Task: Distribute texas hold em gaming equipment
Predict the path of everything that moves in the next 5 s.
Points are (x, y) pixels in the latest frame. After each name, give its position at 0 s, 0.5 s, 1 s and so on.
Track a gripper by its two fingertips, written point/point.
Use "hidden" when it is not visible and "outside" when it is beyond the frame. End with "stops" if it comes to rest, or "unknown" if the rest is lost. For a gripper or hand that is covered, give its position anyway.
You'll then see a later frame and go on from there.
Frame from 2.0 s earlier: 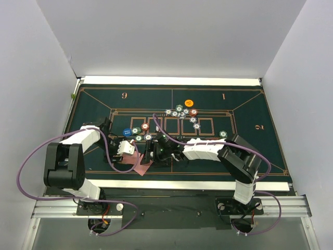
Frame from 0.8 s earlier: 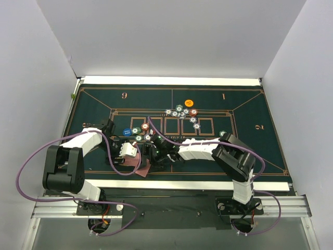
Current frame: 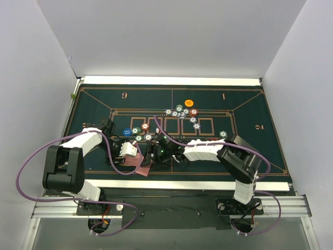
red-backed playing card: (144, 167) (145, 167) (146, 168) (145, 166) (144, 165) (144, 164) (146, 164) (151, 162) (150, 156) (149, 129) (146, 121)
red-backed playing card: (134, 160) (134, 162) (135, 163) (137, 165) (137, 164) (137, 164) (138, 163) (140, 163) (145, 163) (148, 163) (148, 162)
right gripper: (141, 167)/(145, 165) (141, 168)/(145, 165) (142, 169)/(146, 166) (141, 168)/(145, 166) (139, 167)/(144, 165) (143, 166)/(146, 165) (150, 168)/(151, 167) (154, 166)/(156, 165) (153, 159)/(154, 158) (152, 132)/(153, 132) (151, 130)/(153, 131)

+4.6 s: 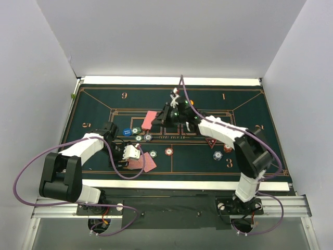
red-backed playing card: (149, 120) (145, 121) (141, 121) (137, 121) stops
red-backed playing card: (148, 162) (148, 162) (149, 162) (149, 162) (147, 162) (145, 161) (145, 161) (145, 161) (144, 161) stops
right gripper: (151, 123)/(153, 123) (151, 133)/(153, 133) (150, 142)/(154, 144) (149, 152)/(154, 154) (146, 156)/(151, 158) (143, 159)/(148, 161) (142, 161)/(148, 162) (143, 159)/(148, 161) stops

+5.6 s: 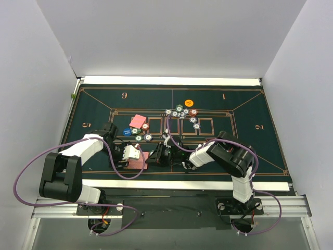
red-backed playing card: (142, 160) (141, 159) (147, 147) (162, 130) (173, 112) (170, 114) stops
red-backed playing card: (135, 162) (135, 162) (135, 162) (134, 160) (133, 158) (134, 157) (135, 154) (135, 151) (136, 148) (136, 146) (137, 144)
deck of red-backed cards: (132, 162) (132, 162) (132, 162) (131, 160) (131, 158) (131, 157) (132, 154) (132, 151) (132, 148) (133, 146) (133, 144)
left gripper: (130, 166)/(132, 159) (130, 166)/(132, 159) (130, 165)/(132, 158) (128, 163)/(130, 156) (127, 160)/(130, 154) (128, 159)/(130, 152) (128, 157)/(130, 150) (128, 154)/(130, 147) (129, 151)/(130, 143) (129, 149)/(131, 141) (130, 147)/(131, 140)
right gripper: (145, 161)/(147, 162) (145, 159)/(146, 160) (151, 149)/(152, 149) (165, 131)/(167, 131) (175, 113)/(176, 114) (174, 113)/(177, 114) (165, 119)/(170, 123) (149, 133)/(154, 137) (135, 145)/(141, 149) (130, 142)/(136, 146) (128, 142)/(134, 145)

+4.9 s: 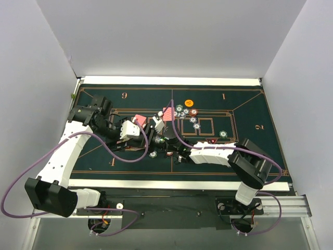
red-backed playing card: (137, 144) (137, 144) (136, 142) (136, 141) (137, 140) (140, 142) (143, 145) (147, 147) (145, 148) stops
right gripper: (128, 142)/(134, 145) (128, 143)/(134, 145) (128, 142)/(133, 145) (128, 141)/(133, 144) (129, 140)/(133, 142) (132, 139)/(137, 142) (136, 140)/(142, 144) (138, 143)/(145, 147) (135, 144)/(142, 148) (132, 145)/(139, 149) (131, 145)/(138, 149)

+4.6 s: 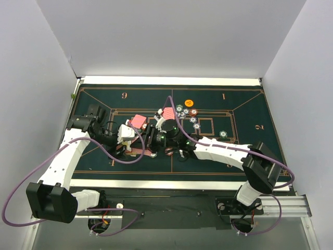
red-backed playing card: (144, 149) (144, 149) (144, 148) (145, 147) (145, 146) (147, 145) (149, 144) (151, 143) (150, 140) (150, 138) (148, 137)
deck of red-backed cards: (135, 148) (135, 148) (136, 147) (136, 147) (136, 146) (136, 144) (135, 143) (135, 141) (135, 139) stops
left gripper: (128, 152)/(130, 143) (128, 152)/(130, 143) (130, 152)/(132, 142) (130, 152)/(131, 141) (130, 152)/(131, 140) (130, 152)/(131, 139) (130, 151)/(131, 137) (129, 149)/(130, 135) stops
right gripper: (131, 145)/(138, 149) (131, 145)/(138, 149) (131, 144)/(138, 148) (131, 144)/(139, 148) (132, 144)/(139, 148) (134, 144)/(141, 147) (140, 143)/(146, 145) (143, 141)/(149, 144) (142, 139)/(148, 141) (144, 139)/(150, 140) (148, 139)/(153, 140)

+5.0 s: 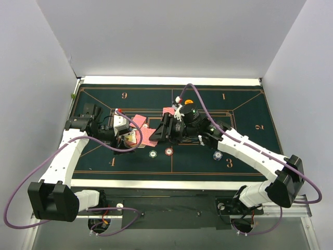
red-backed playing card: (148, 137) (148, 137) (149, 137) (151, 136) (152, 136) (154, 135) (158, 134) (159, 131) (176, 124) (190, 146) (195, 151)
right gripper: (149, 139)/(153, 140) (153, 135)/(158, 139) (150, 133)/(156, 136) (153, 134)/(157, 136) (157, 134)/(160, 136) (160, 135)/(162, 136) (164, 134)/(165, 134) (165, 130)/(167, 131) (182, 123)/(184, 124) (195, 144)/(197, 145) (200, 150)/(202, 151)

